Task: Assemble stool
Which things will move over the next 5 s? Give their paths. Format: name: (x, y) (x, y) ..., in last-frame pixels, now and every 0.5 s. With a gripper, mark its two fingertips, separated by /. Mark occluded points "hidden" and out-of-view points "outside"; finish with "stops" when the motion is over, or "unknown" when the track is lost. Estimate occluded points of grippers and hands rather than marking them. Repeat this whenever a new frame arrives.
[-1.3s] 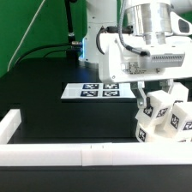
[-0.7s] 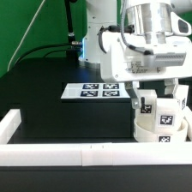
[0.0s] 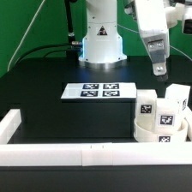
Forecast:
white stool leg: (146, 110) (146, 110) (146, 110) (146, 110) (146, 110) (146, 110) (146, 110) (145, 111) (143, 115) (142, 118) (144, 117)
round white stool seat: (161, 132) (161, 132) (161, 132) (161, 132) (161, 132) (161, 132) (161, 132) (162, 133) (161, 134) (161, 134) (164, 135)
white stool leg: (167, 118) (167, 118) (167, 118) (167, 118) (167, 118) (167, 118) (167, 118) (169, 119) (175, 119) (181, 119) (182, 121)
white stool leg: (176, 105) (176, 105) (176, 105) (176, 105) (176, 105) (176, 105) (176, 105) (176, 106) (167, 106) (162, 107) (168, 107)
gripper: (162, 80)/(161, 75) (156, 82)/(185, 76) (138, 82)/(175, 76) (141, 85)/(180, 82) (134, 89)/(171, 86) (134, 95)/(170, 92) (130, 98)/(165, 97) (138, 97)/(156, 98) (118, 100)/(132, 104) (141, 106)/(152, 111) (140, 103)/(142, 109)

